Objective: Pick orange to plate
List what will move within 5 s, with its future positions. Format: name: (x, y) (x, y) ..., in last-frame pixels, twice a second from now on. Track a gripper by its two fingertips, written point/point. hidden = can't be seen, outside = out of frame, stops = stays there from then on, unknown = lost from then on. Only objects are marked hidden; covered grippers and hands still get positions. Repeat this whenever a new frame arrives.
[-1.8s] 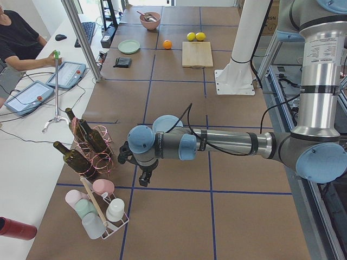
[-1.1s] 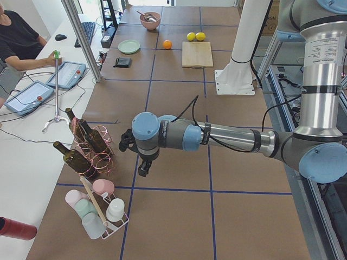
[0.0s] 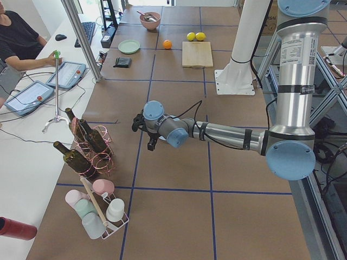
light blue plate: (168, 127) (168, 127) (168, 128) (167, 127) (167, 121) (165, 97) (169, 78) (171, 77) stops
left gripper: (150, 150)/(152, 149) (154, 148)/(156, 147) (158, 147)/(160, 145) (161, 144)/(163, 142) (161, 134)/(163, 133) (159, 109)/(160, 108) (162, 90)/(164, 88) (168, 87)/(169, 85) (170, 86)/(172, 85) stops

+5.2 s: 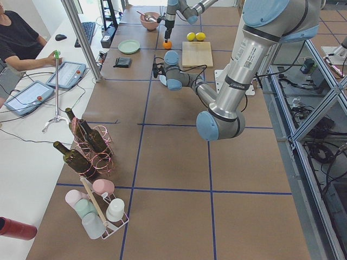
left gripper: (169, 83)/(171, 82) (169, 83)/(171, 82) (169, 84)/(171, 82) (169, 85)/(171, 83) (170, 86)/(171, 84) (169, 87)/(171, 86) (169, 89)/(171, 88) stops
right gripper: (166, 43)/(167, 40) (167, 45)/(168, 42) (167, 46)/(168, 43) (167, 47)/(168, 43) (167, 47)/(168, 43) (171, 53)/(172, 50) (175, 59)/(176, 56) (176, 65)/(177, 61) (174, 69)/(175, 66) (173, 73)/(174, 70) (173, 66)/(174, 63)

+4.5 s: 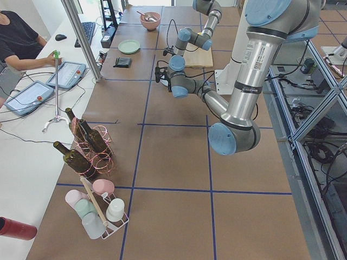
left gripper: (169, 92)/(171, 90) (169, 91)/(170, 89) (168, 90)/(170, 88) (158, 110)/(160, 109) (144, 138)/(147, 137) (135, 163)/(137, 162) (142, 174)/(145, 174) (144, 178)/(147, 178) (146, 182)/(149, 182) (148, 186)/(151, 186) (152, 187)/(156, 187)
right gripper: (173, 73)/(174, 70) (173, 66)/(174, 63) (173, 59)/(175, 56) (168, 33)/(169, 31) outside outside outside outside outside outside outside

